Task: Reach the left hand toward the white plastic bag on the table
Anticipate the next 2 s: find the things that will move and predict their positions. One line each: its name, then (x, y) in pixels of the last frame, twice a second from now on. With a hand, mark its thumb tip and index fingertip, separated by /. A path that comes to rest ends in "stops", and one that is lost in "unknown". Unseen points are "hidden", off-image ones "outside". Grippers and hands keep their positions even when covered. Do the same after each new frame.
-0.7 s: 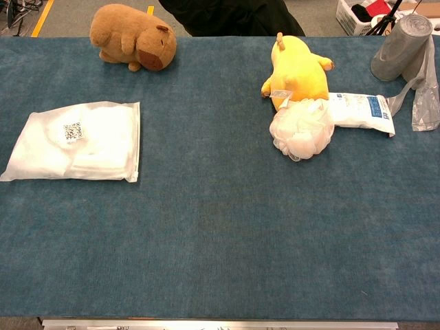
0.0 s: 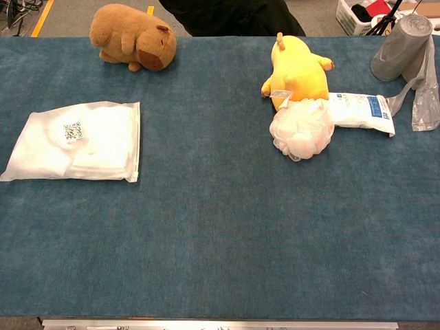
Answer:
left hand: outside outside outside (62, 135)/(56, 129) (88, 141)/(82, 135)

